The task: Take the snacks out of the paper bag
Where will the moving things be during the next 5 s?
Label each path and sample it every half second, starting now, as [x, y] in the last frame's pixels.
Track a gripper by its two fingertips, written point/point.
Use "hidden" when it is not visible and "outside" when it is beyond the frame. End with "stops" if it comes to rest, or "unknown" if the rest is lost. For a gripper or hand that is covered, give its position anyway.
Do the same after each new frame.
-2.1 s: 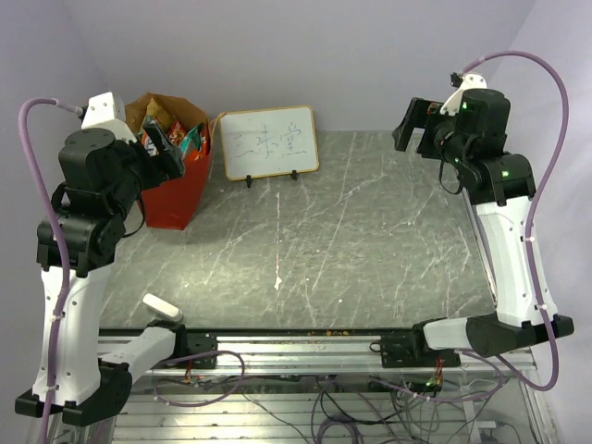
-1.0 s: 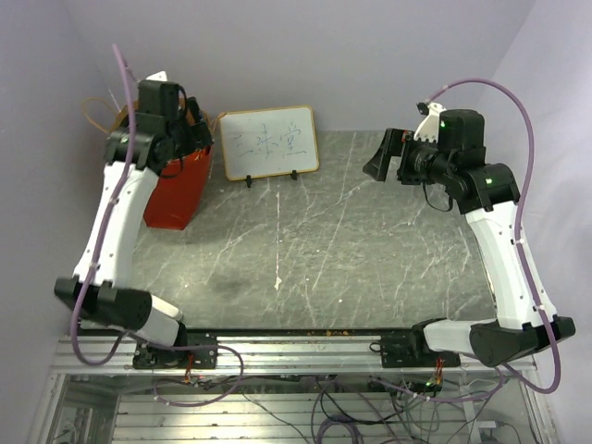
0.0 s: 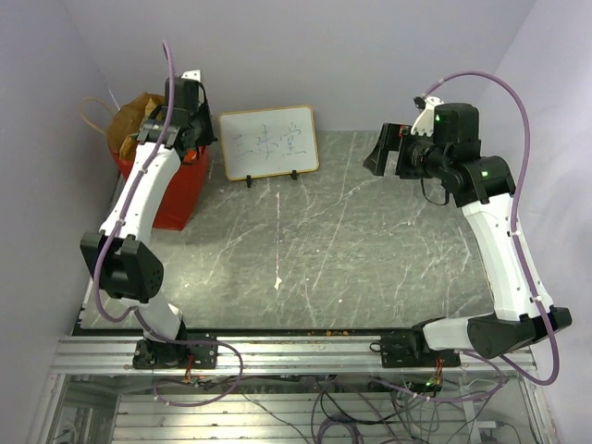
red paper bag: [161, 160] [176, 179] [200, 208] [230, 228] [244, 231] [244, 231] [244, 231] [244, 231] [243, 231] [234, 228] [225, 225]
orange snack packet: hidden hidden hidden hidden [222, 231] [223, 229] [223, 229] [223, 229] [222, 228] [217, 219] [212, 210]
tan kettle chips bag: [140, 131] hidden hidden hidden hidden [219, 206] [219, 206] [219, 206] [218, 205] [212, 198] [206, 190]
red Doritos bag: [194, 150] [196, 163] [224, 201] [260, 227] [279, 233] [279, 231] [279, 231] [279, 231] [278, 231] [268, 230] [258, 229]
teal snack packet: hidden hidden [211, 174] hidden [262, 223] [263, 221] [263, 221] [263, 221] [261, 221] [251, 217] [241, 214]
small dark red snack packet: hidden hidden hidden hidden hidden [247, 205] [247, 205] [247, 205] [246, 205] [236, 201] [226, 197]
robot's left gripper: [213, 136]/[213, 136] [205, 161]/[205, 161] [234, 194]/[234, 194] [308, 219]/[308, 219] [305, 198]/[328, 201] [212, 158]/[246, 155] [141, 189]/[176, 172] [160, 216]/[190, 199] [167, 203]/[178, 195] [168, 174]/[168, 174] [178, 154]/[178, 154]
robot's right gripper: [365, 163]/[399, 165] [358, 170]/[390, 171] [354, 183]/[383, 184] [356, 188]/[385, 190] [346, 192]/[372, 195] [290, 216]/[317, 214] [290, 210]/[316, 210] [298, 209]/[309, 209] [300, 207]/[311, 206] [288, 203]/[289, 203] [275, 216]/[276, 216]

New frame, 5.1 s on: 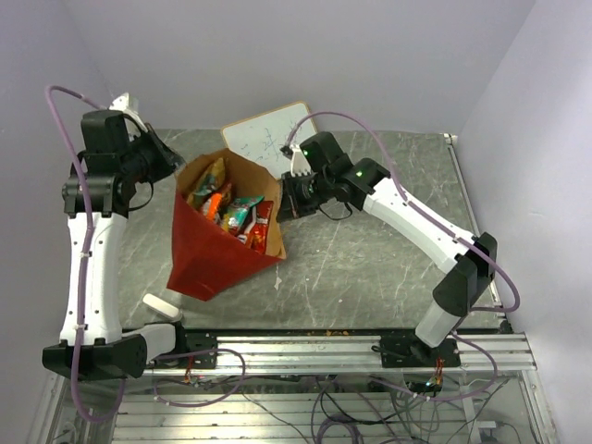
red paper bag: [224, 225] [233, 227] [240, 229] stops
orange snack packet: [212, 209] [227, 215] [238, 219] [235, 219] [234, 220] [231, 215] [235, 195] [313, 157] [356, 160] [371, 185] [382, 209]
tan kettle chips bag: [205, 190] [217, 193] [225, 196] [224, 197] [222, 199] [221, 199] [217, 200] [218, 198] stops
red Doritos bag: [257, 229] [270, 233] [280, 236] stops
teal snack packet: [240, 214] [252, 214] [262, 214] [259, 217] [257, 219] [258, 220] [250, 219] stops
yellow snack packet: [228, 225] [244, 233] [258, 240] [256, 240] [258, 241] [255, 240] [250, 239] [253, 239] stops
small dark red snack packet: [225, 196] [233, 199] [239, 201] [235, 202] hidden hidden [225, 213] [228, 208] stops
robot's left gripper: [183, 158]/[183, 158] [211, 162]/[211, 162] [201, 169]/[201, 169] [198, 173]/[198, 173] [199, 176]/[199, 176] [199, 180]/[199, 180] [192, 183]/[192, 183] stops
robot's right gripper: [277, 220]/[278, 220] [306, 238]/[308, 238] [301, 189]/[335, 186] [241, 211]/[264, 215] [224, 233]/[235, 236] [231, 216]/[232, 216] [236, 193]/[237, 193] [296, 154]/[298, 155] [379, 164]/[380, 164] [363, 161]/[364, 162] [398, 224]/[407, 233]

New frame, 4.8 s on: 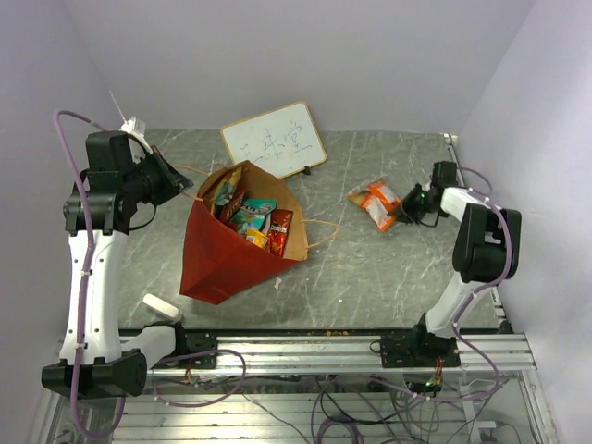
orange snack packet: [376, 204] [391, 217] stops
tan kettle chips bag: [222, 198] [222, 198] [220, 198] [222, 198] [219, 197] [214, 197] [203, 196] [199, 192] [206, 175] [257, 125] [356, 167]
red Doritos bag: [278, 234] [277, 234] [277, 234] [277, 234] [276, 234] [273, 233] [268, 230] stops
teal snack packet: [253, 216] [252, 216] [251, 216] [251, 216] [250, 215] [248, 213] [244, 212] [241, 211] stops
yellow snack packet: [256, 240] [256, 240] [255, 240] [255, 240] [255, 240] [251, 240] [246, 239] [241, 239] [235, 239] stops
small dark red snack packet: [232, 206] [232, 206] [230, 206] [230, 206] [230, 206] [227, 206] [223, 206] [221, 202] hidden [216, 202] [215, 202]
robot's left gripper: [192, 182]/[192, 182] [191, 184]/[191, 184] [186, 190]/[186, 190] [188, 190]/[188, 190] [187, 190]/[187, 190] [186, 191]/[186, 191] [176, 192]/[176, 192] [170, 194]/[170, 194] [168, 195]/[168, 195] stops
robot's right gripper: [389, 214]/[391, 217] [401, 211]/[420, 223] [287, 188]/[308, 187] [232, 202]/[251, 205] [220, 174]/[238, 181] [220, 179]/[227, 182] [211, 178]/[212, 179] [199, 165]/[200, 166] [205, 127]/[206, 127] [254, 76]/[256, 76] [374, 103]/[376, 103]

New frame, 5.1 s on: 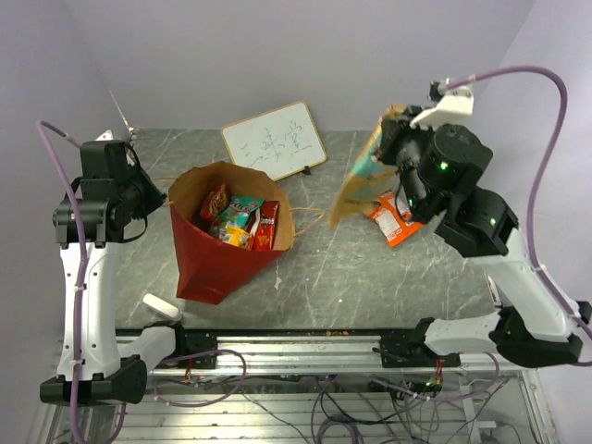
red paper bag: [228, 228] [228, 228] [227, 228] [227, 231] [225, 228] [226, 228] [227, 229] [226, 228] [222, 227] [214, 227] [213, 227]
tan kettle chips bag: [366, 172] [377, 258] [344, 260] [339, 258] stops
red Doritos bag: [264, 228] [264, 228] [264, 228] [264, 228] [262, 228] [262, 228] [263, 229] [261, 229] [254, 227] [238, 216] [248, 179]
teal snack packet: [237, 214] [237, 214] [237, 214] [237, 214] [235, 214] [235, 214] [237, 215] [234, 215] [229, 215] [217, 217] [219, 217]
yellow snack packet: [236, 238] [236, 238] [236, 238] [236, 238] [233, 238] [234, 238] [236, 238] [233, 238] [223, 240] [200, 246] [201, 248]
robot's right gripper: [385, 118]/[387, 119] [389, 208]/[391, 207] [323, 214]/[335, 212] [317, 212]/[344, 209] [312, 185]/[342, 181] [266, 223]/[286, 221] [264, 224]/[283, 224] [261, 208]/[271, 208] [259, 202]/[261, 203] [243, 183]/[244, 183] [238, 134]/[239, 135]

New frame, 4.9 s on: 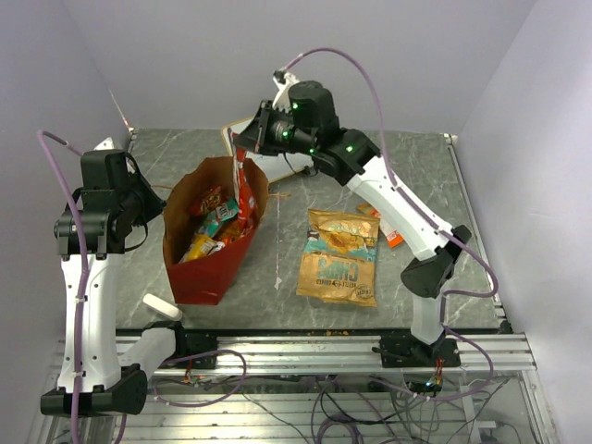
red Doritos bag: [243, 185] [289, 124] [344, 198] [340, 248] [341, 273] [342, 262] [339, 257] stops
yellow snack packet: [201, 248] [202, 248] [202, 248] [203, 248] [204, 248] [203, 248] [203, 248] [205, 248] [208, 248] [212, 248] [216, 247]
robot's left gripper: [163, 202]/[163, 202] [163, 202]/[163, 202] [163, 200]/[163, 200] [162, 202]/[162, 202] [160, 204]/[160, 204] [161, 203]/[161, 203] [163, 199]/[163, 199] [169, 194]/[169, 194] stops
robot's right gripper: [235, 142]/[236, 142] [293, 81]/[294, 81] [363, 147]/[364, 147] [338, 228]/[339, 228] [366, 239]/[367, 239] [362, 223]/[363, 223] [358, 220]/[359, 221] [367, 211]/[378, 215] [305, 202]/[326, 205] [284, 194]/[304, 204] [289, 192]/[310, 200]

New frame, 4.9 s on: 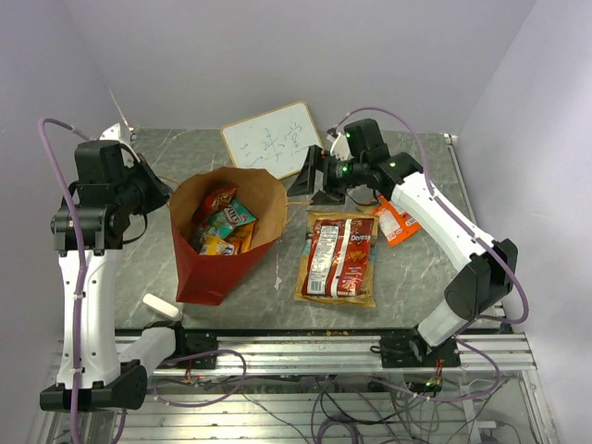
red paper bag: [224, 229] [213, 228] [201, 239] [189, 255] [190, 263] [190, 264] [190, 262] [193, 259] [214, 249] [214, 257] [213, 256]
teal snack packet: [228, 220] [219, 217] [218, 226] [200, 241] [202, 249] [206, 251] [208, 251] [212, 251] [233, 246] [239, 253] [236, 252]
yellow snack packet: [217, 247] [204, 249] [209, 250] [188, 268] [197, 277] [205, 278] [208, 277] [212, 277] [227, 272] [233, 280] [234, 281]
small dark red snack packet: [216, 203] [210, 199] [201, 210] [190, 221] [194, 227] [196, 229] [198, 228] [204, 228] [226, 222] [228, 225] [224, 225]
robot's left gripper: [172, 189]/[172, 189] [172, 203]/[172, 203] [147, 179]/[147, 179] [165, 197]/[165, 197] [185, 209]/[185, 209] [189, 196]/[189, 196] [189, 194]/[189, 194] [195, 187]/[195, 187] [202, 181]/[202, 181] [204, 194]/[204, 194] [203, 188]/[203, 188]
robot's right gripper: [289, 193]/[310, 202] [276, 229]/[294, 230] [258, 237]/[259, 237] [265, 275]/[266, 274] [282, 270]/[295, 263] [258, 242]/[275, 226] [227, 228]/[233, 211] [236, 202]/[236, 200] [260, 196]/[261, 195] [260, 217]/[270, 200] [235, 261]/[237, 238]

